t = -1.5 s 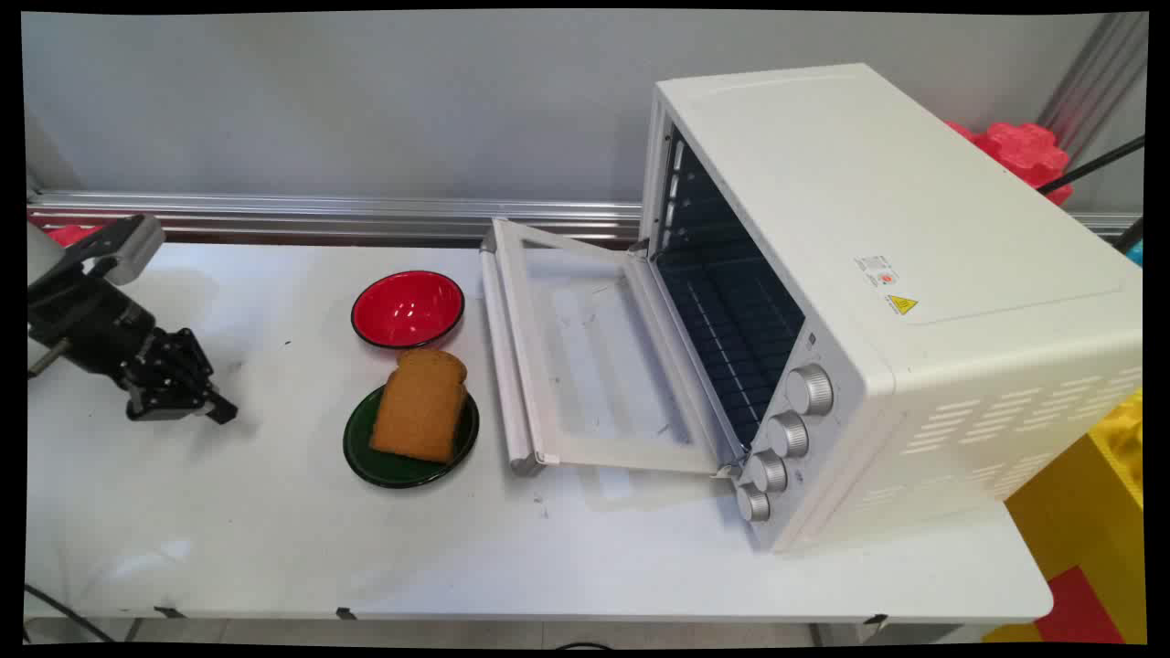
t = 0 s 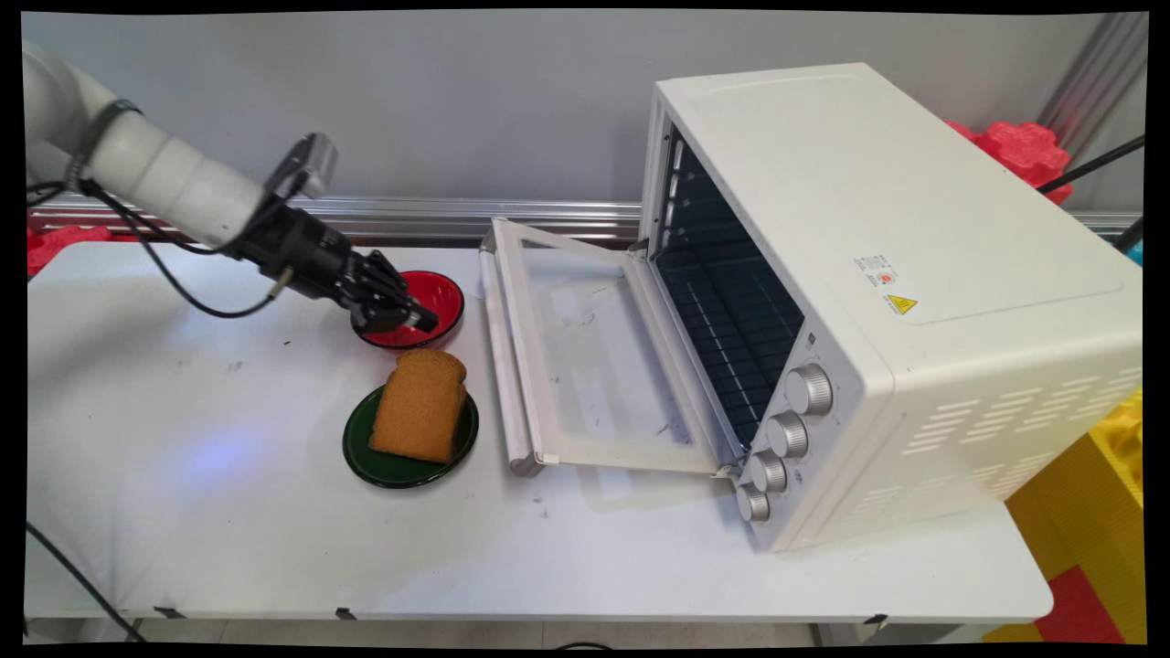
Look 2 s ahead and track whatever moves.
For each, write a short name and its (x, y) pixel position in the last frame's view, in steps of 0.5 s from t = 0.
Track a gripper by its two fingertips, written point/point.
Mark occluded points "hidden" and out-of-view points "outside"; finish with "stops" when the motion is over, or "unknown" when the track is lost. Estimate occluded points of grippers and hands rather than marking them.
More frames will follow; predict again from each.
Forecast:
white oven door with glass window: (598, 353) (598, 353) (598, 353) (609, 336) (622, 318)
black robot gripper: (428, 329)/(435, 320) (472, 344)/(480, 335) (496, 357)/(502, 348) (522, 331)/(527, 322) (549, 301)/(553, 292)

